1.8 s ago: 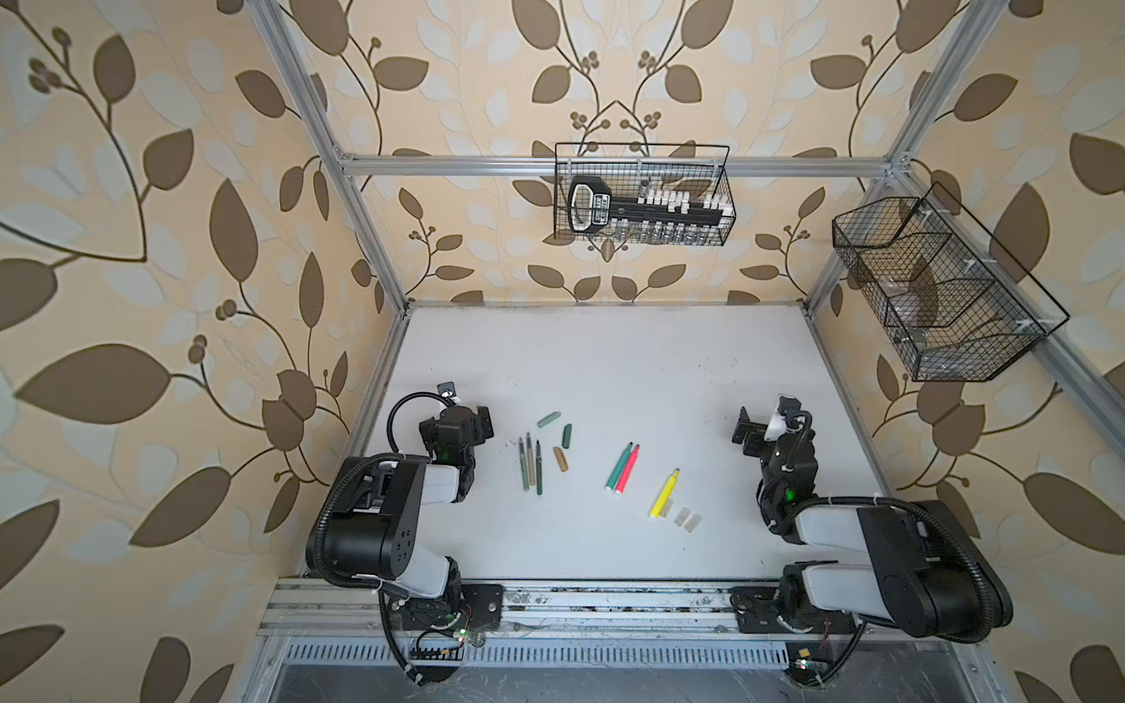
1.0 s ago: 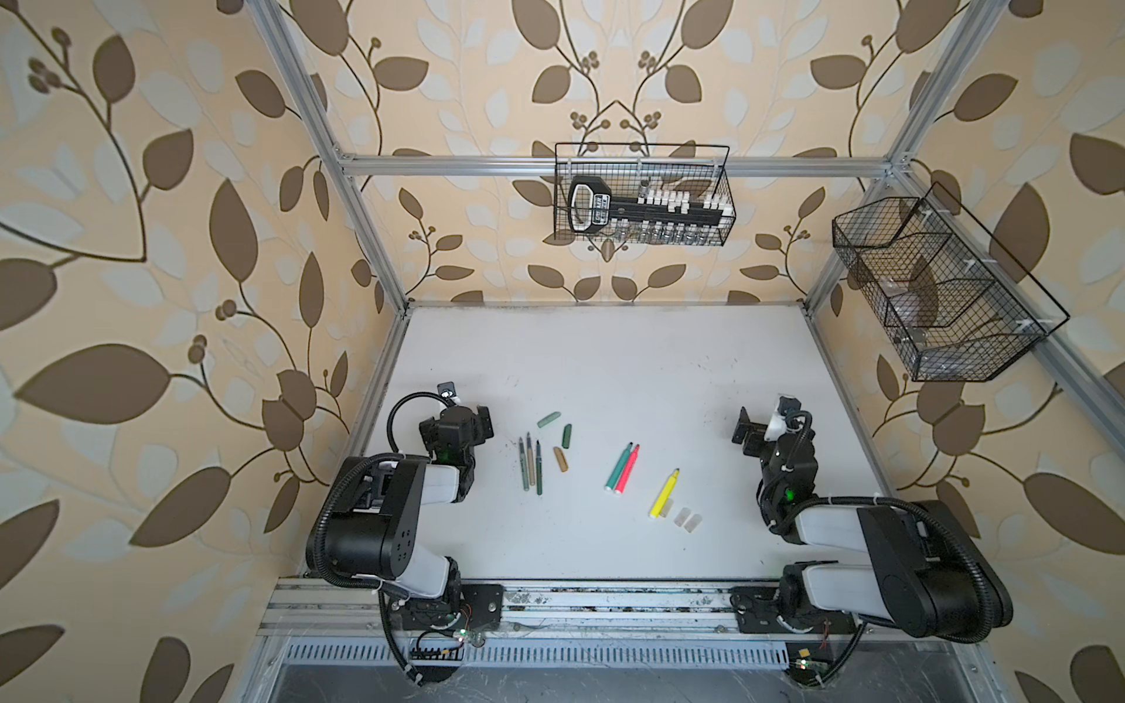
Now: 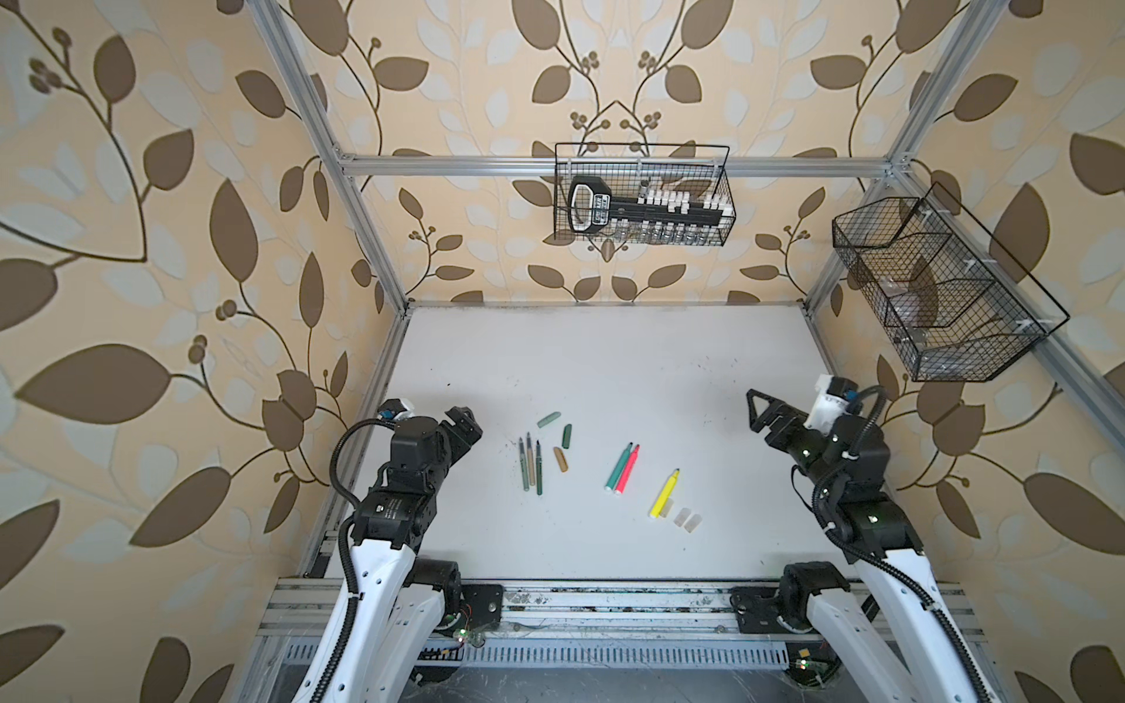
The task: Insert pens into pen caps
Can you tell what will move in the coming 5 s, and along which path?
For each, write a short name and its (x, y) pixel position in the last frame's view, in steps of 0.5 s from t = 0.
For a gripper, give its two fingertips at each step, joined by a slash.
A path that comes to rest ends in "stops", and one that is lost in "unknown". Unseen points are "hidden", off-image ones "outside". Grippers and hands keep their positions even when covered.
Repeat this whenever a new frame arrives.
tan pen: (529, 459) hidden hidden hidden hidden hidden hidden (492, 457) hidden (478, 455) (478, 455)
pale green pen: (522, 464) hidden hidden hidden hidden hidden (476, 462) (459, 462) hidden (432, 466) (431, 466)
robot's left gripper: (436, 443)/(470, 414) (507, 484)/(531, 477) (524, 473)/(536, 470) (532, 474)/(543, 472) (532, 478)/(541, 476) (537, 471)/(541, 470) (536, 472)/(540, 471) (535, 473)/(539, 473) (475, 454)/(508, 438) (400, 489)/(421, 457) (419, 481)/(434, 456)
robot's right gripper: (747, 393)/(780, 409) (637, 444)/(661, 441) (652, 437)/(675, 437) (660, 434)/(682, 435) (661, 436)/(682, 437) (661, 437)/(683, 438) (658, 440)/(678, 441) (658, 440)/(678, 441) (657, 441)/(678, 442) (654, 446)/(675, 446) (664, 443)/(684, 444)

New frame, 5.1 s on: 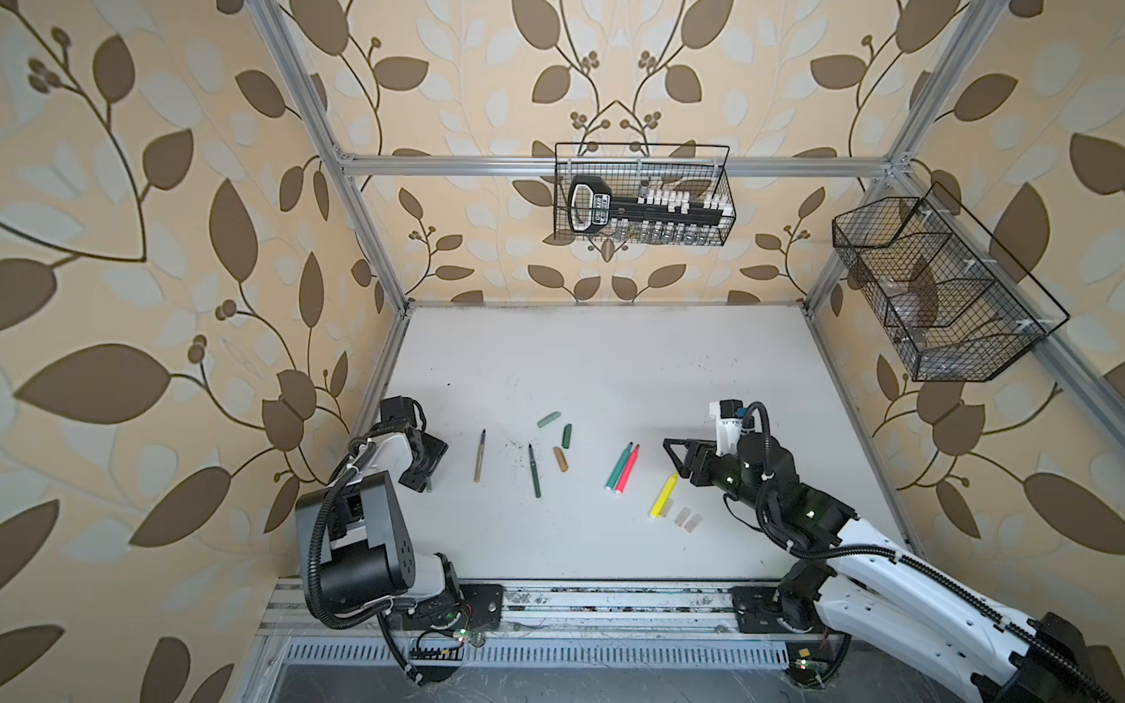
dark green pen: (534, 469) (534, 469) (534, 469) (534, 469) (534, 469) (534, 469) (535, 469) (547, 467) (572, 462) (581, 468) (578, 471)
pale green pen: (431, 466) (441, 460) (469, 455) hidden (473, 452) stops
robot's left gripper: (423, 479)/(437, 455) (438, 470)/(453, 450) (457, 465)/(474, 447) (467, 464)/(486, 448) (522, 473)/(544, 466) (521, 482)/(539, 477) (532, 471)/(536, 470) (549, 464)/(552, 463) (576, 468)/(579, 469) (586, 471)/(589, 472) (578, 474)/(591, 477)
robot's right gripper: (665, 443)/(685, 443) (663, 442)/(682, 443) (660, 443)/(679, 444) (656, 447)/(676, 447) (649, 453)/(669, 452) (647, 451)/(668, 450) (646, 450)/(667, 449) (635, 449)/(654, 448) (593, 459)/(606, 460) (575, 451)/(578, 452) (570, 451)/(572, 451)

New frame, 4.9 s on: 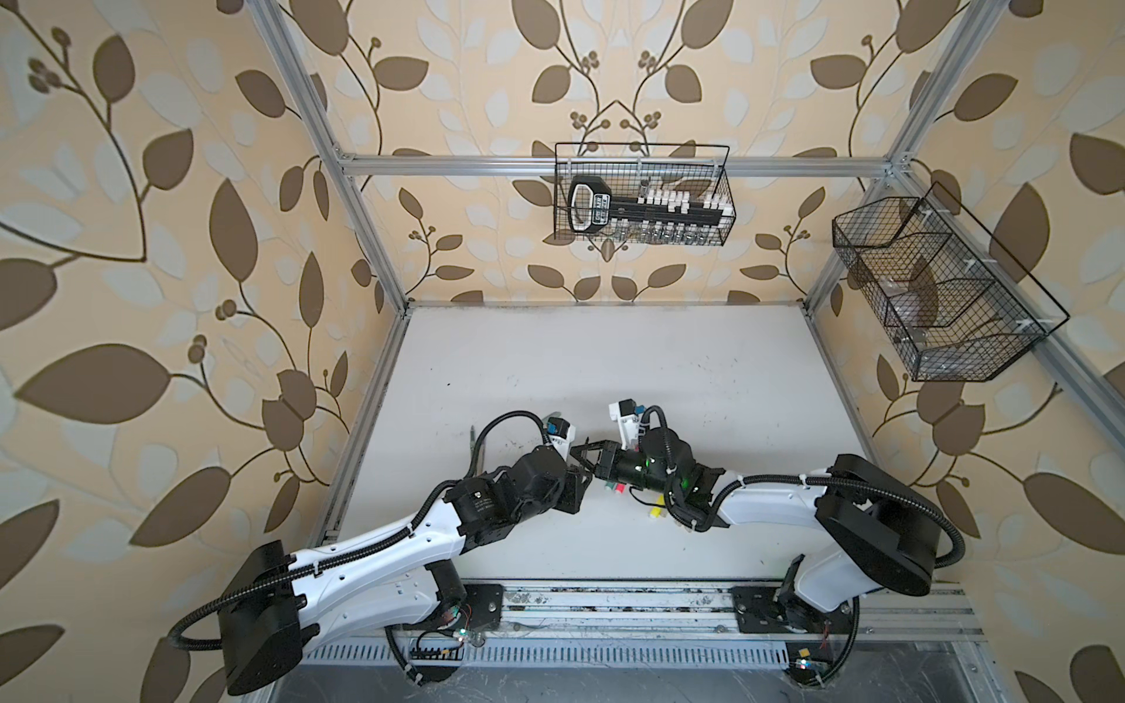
dark green pen: (578, 471) hidden hidden hidden hidden hidden hidden hidden (543, 469) (560, 484) (572, 489)
robot's left gripper: (577, 474)/(591, 477) (565, 473)/(569, 473) (509, 417)/(513, 416) (484, 414)/(488, 412) (472, 412)/(476, 410) (472, 412)/(476, 410) (472, 412)/(476, 410) (486, 413)/(490, 412) (536, 448)/(539, 447) (576, 498)/(579, 499) (582, 495)/(585, 496)
robot's right gripper: (572, 451)/(574, 452) (567, 446)/(578, 449) (573, 421)/(591, 423) (565, 430)/(581, 430) (565, 433)/(579, 433) (565, 433)/(576, 433) (574, 431)/(579, 431) (584, 434)/(588, 434) (587, 434)/(590, 435) (582, 426)/(585, 427) (578, 419)/(580, 420)

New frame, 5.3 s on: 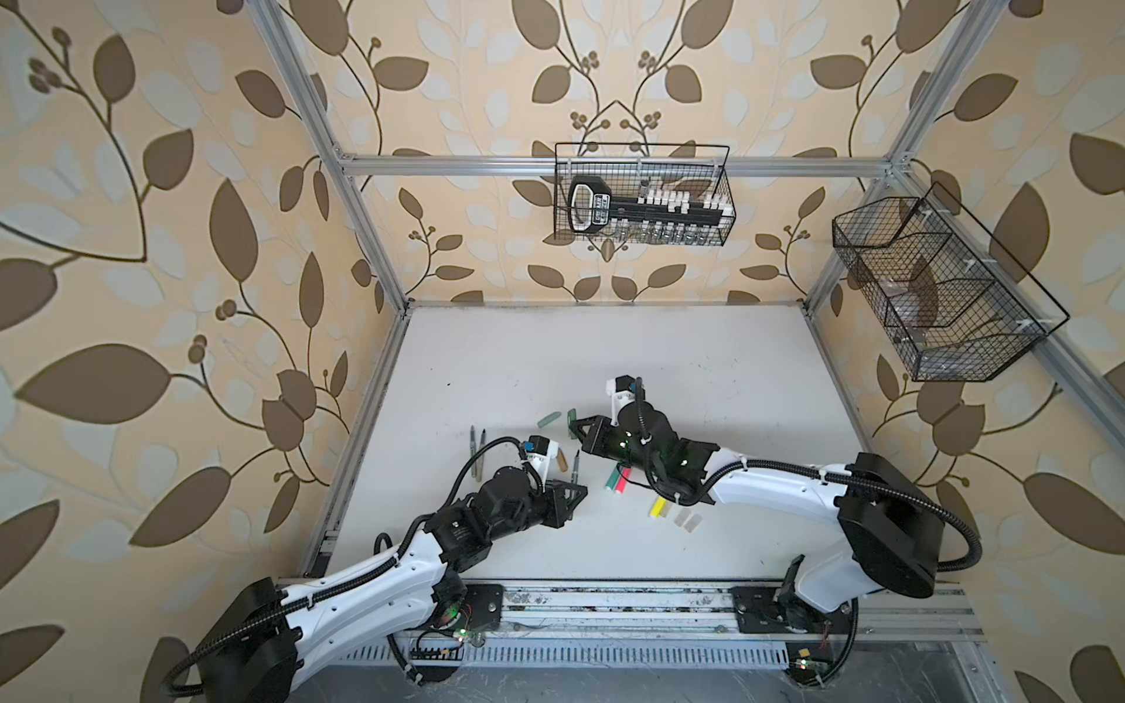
robot's right gripper: (573, 424)/(575, 425) (572, 427)/(575, 428) (571, 430)/(574, 431) (570, 431)/(572, 432) (568, 434)/(571, 435) (569, 433)/(571, 434) (571, 429)/(573, 430) (570, 434)/(572, 435) (566, 439)/(568, 439) (568, 446)/(570, 446) (592, 442)/(605, 446)

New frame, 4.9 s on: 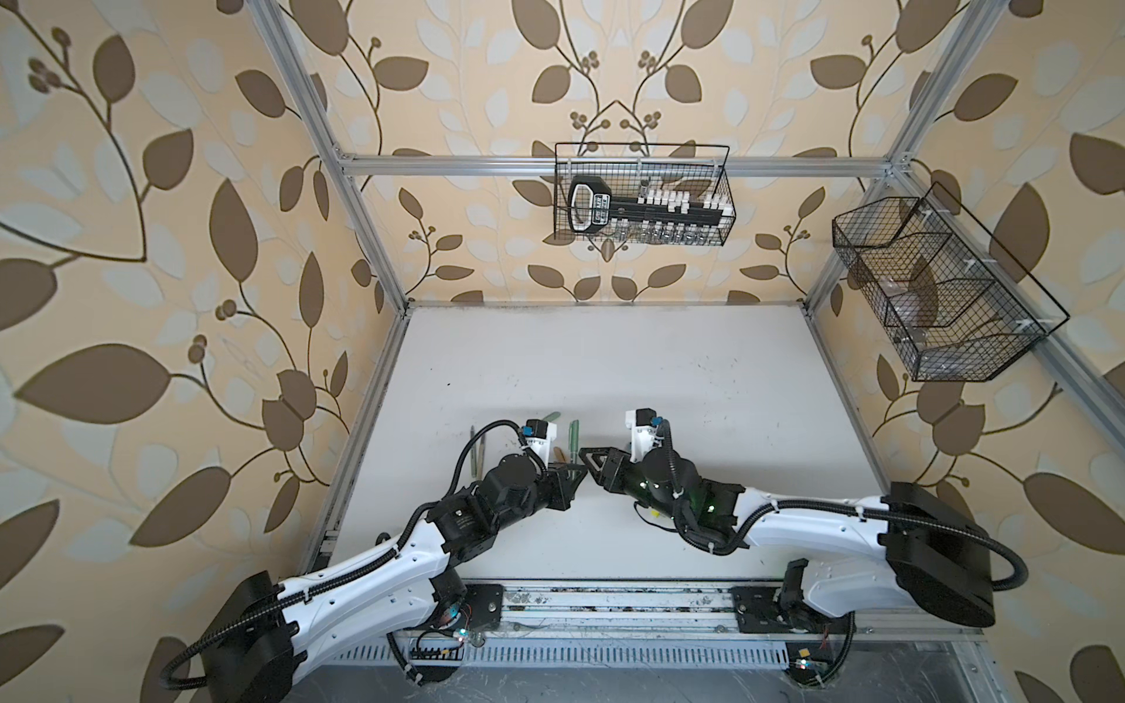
dark green pen: (573, 467) (577, 473) (581, 474) (584, 469) (585, 448) (589, 450) (564, 422) (594, 448) (603, 457) stops
dark green pen cap: (575, 436) (584, 440) (586, 441) (589, 438) (594, 420) (599, 420) (564, 394) (592, 425) hidden (599, 434) (599, 434)
robot's left gripper: (582, 469)/(585, 469) (588, 473)/(591, 475) (590, 477)/(593, 478) (591, 469)/(594, 471) (589, 445)/(592, 447) (598, 448)/(600, 449) (572, 426)/(575, 427) (592, 457)/(595, 457) (591, 458)/(605, 459) (544, 426)/(571, 426) (472, 455)/(498, 449)
robot's right gripper: (582, 451)/(593, 454) (599, 422)/(614, 425) (577, 422)/(586, 423) (584, 421)/(586, 421) (592, 402)/(594, 402) (598, 402)/(600, 402) (604, 424)/(626, 426) (756, 407)/(788, 428) (764, 423)/(792, 444) (760, 417)/(790, 438) (756, 417)/(787, 437)

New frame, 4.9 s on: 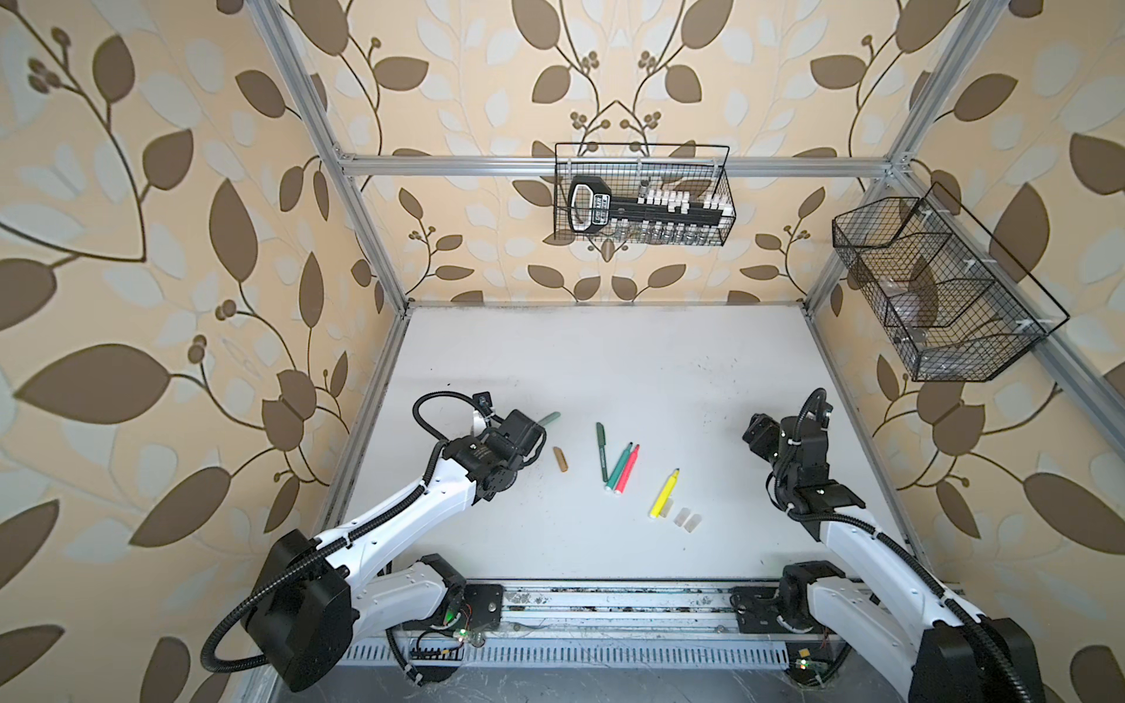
tan pen: hidden hidden (482, 455) (482, 455) (486, 451) (489, 449) (502, 444) (540, 429) (574, 435) (594, 456) (601, 464)
robot's left gripper: (476, 451)/(502, 445) (469, 459)/(495, 452) (466, 467)/(487, 462) (478, 461)/(491, 459) (487, 459)/(494, 457) (489, 455)/(496, 453) (493, 452)/(496, 451) (514, 441)/(517, 440) (579, 440)/(581, 441) (606, 459)/(609, 461) (610, 460)/(612, 461)
robot's right gripper: (755, 417)/(787, 437) (754, 416)/(786, 435) (750, 416)/(784, 435) (750, 415)/(783, 434) (750, 416)/(784, 435) (750, 416)/(785, 436) (751, 415)/(786, 435) (749, 412)/(781, 432) (637, 445)/(661, 445) (617, 428)/(635, 432) (610, 426)/(622, 430)

